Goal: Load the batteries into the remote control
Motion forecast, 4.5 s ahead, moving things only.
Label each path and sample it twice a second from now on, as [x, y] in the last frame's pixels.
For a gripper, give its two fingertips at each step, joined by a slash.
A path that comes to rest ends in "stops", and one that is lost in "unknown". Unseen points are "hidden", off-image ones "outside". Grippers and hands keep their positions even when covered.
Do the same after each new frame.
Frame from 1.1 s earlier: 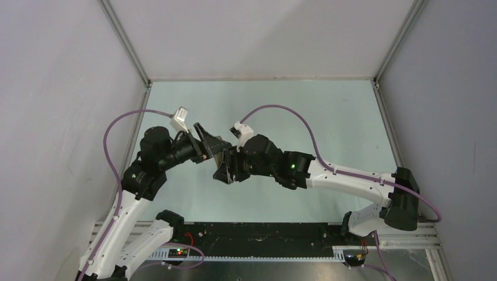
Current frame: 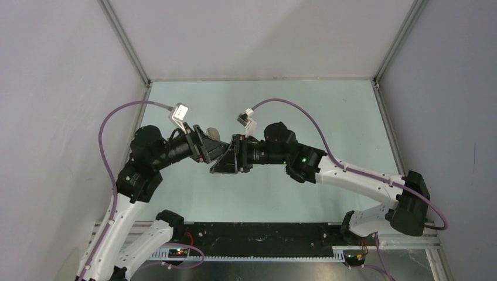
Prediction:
white remote control: [217, 146] [217, 139] [219, 137] [223, 136] [226, 142] [220, 163] [217, 171] [219, 169] stops
robot's left gripper: [220, 142]/[232, 145] [219, 136]/[229, 141] [222, 136]/[225, 137] [225, 137]/[229, 138] [225, 141]/[231, 140] [216, 166]/[225, 162] [212, 173]/[222, 169] [211, 169]/[225, 165] [195, 161]/[215, 154] [167, 156]/[186, 154]
robot's right gripper: [211, 168]/[217, 167] [210, 162]/[213, 162] [211, 160]/[212, 159] [212, 161]/[218, 160] [235, 161]/[249, 163] [258, 169]/[274, 174] [259, 169]/[274, 175] [260, 168]/[275, 174] [272, 163]/[289, 171] [294, 152]/[311, 161]

